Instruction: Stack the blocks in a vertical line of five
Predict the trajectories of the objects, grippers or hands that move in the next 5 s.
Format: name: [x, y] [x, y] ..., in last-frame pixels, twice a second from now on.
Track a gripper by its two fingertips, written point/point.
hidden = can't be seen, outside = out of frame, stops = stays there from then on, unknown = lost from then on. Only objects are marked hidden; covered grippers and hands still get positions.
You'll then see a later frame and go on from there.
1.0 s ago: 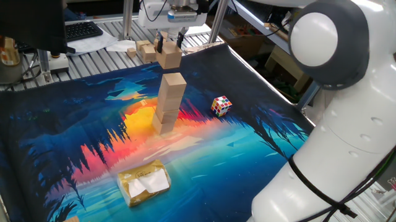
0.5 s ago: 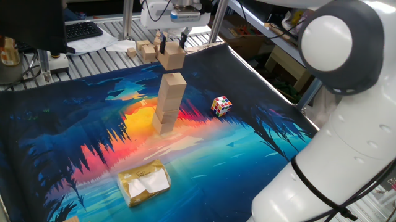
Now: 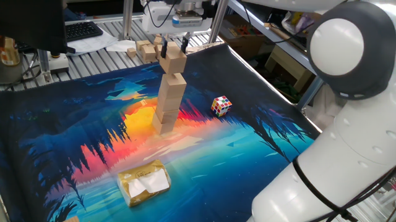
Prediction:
wooden cube block: [173, 60] [175, 63] [176, 65] [176, 67] stops
gripper: [181, 55]/[165, 57] [182, 58]/[167, 60] [184, 61]/[169, 63] [184, 63]/[169, 65] [185, 65]/[169, 66] [185, 66]/[169, 67] [185, 66]/[169, 67] [185, 66]/[169, 67] [185, 66]/[169, 67] [185, 66]/[169, 67] [189, 63]/[165, 64]

